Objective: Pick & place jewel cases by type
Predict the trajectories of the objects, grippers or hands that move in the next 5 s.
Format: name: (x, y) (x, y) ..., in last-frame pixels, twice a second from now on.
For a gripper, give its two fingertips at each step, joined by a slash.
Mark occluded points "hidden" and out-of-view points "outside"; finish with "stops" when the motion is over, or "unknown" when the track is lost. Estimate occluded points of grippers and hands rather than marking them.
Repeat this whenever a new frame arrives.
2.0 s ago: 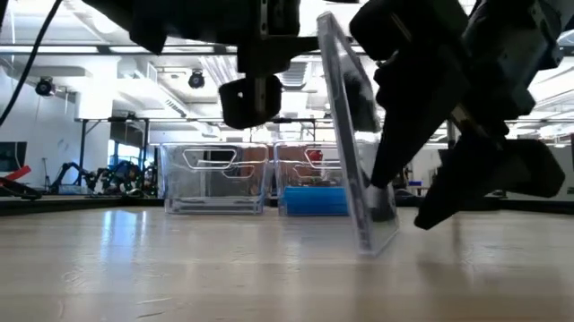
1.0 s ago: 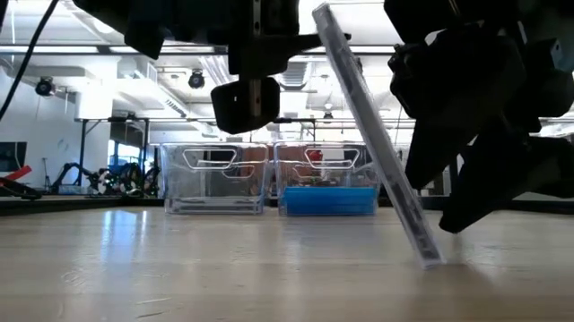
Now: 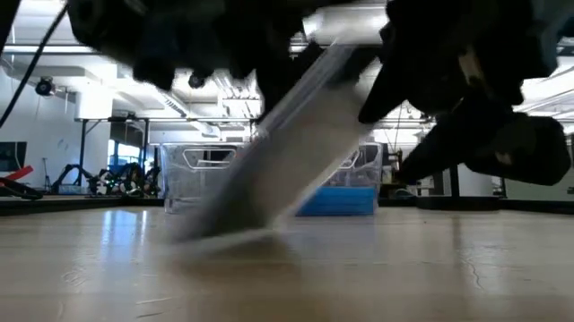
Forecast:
clear plastic jewel case: (276, 148) (186, 217) (168, 231) (180, 233) (144, 235) (108, 185) (101, 156) (108, 159) (103, 157) (114, 166) (124, 168)
robot's left gripper: (389, 3)/outside (279, 127)/(277, 110) (145, 204)/(149, 203) (128, 228)/(129, 225) (59, 232)/(55, 223) (22, 244)/(16, 234) (33, 236)/(28, 225) (35, 237)/(30, 226) (37, 238)/(33, 227) (39, 238)/(35, 227) (53, 225)/(49, 213)
robot's right gripper: (364, 134)/(395, 181) (353, 140)/(386, 184) (245, 149)/(293, 200) (144, 236)/(209, 295) (166, 233)/(220, 277) (162, 112)/(210, 151) (117, 47)/(162, 94) (119, 71)/(162, 116) (123, 89)/(153, 119) (147, 118)/(161, 130) (164, 139)/(170, 144)

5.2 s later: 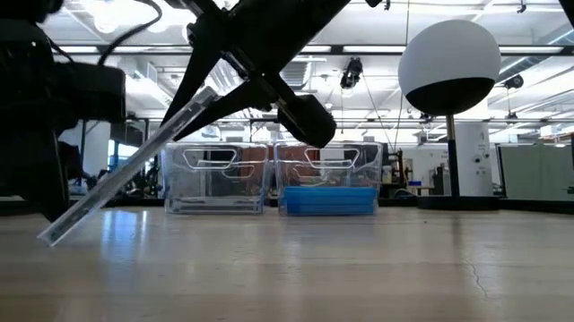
clear plastic jewel case: (128, 166) (192, 91) (224, 85) (212, 166) (214, 185) (215, 197) stops
robot's left gripper: (60, 204)/(56, 191) (69, 97)/(66, 76) (72, 15)/outside (81, 12)/outside (85, 3)/outside outside outside (127, 80)/(119, 65) (131, 68)/(122, 53) (142, 83)/(135, 71) (143, 96)/(139, 85)
robot's right gripper: (168, 138)/(172, 141) (212, 80)/(213, 81) (244, 90)/(245, 91) (230, 134)/(246, 148) (325, 12)/(345, 32) outside outside (461, 18)/(445, 49) (453, 49)/(441, 65) (443, 65)/(438, 71) (443, 68)/(438, 74)

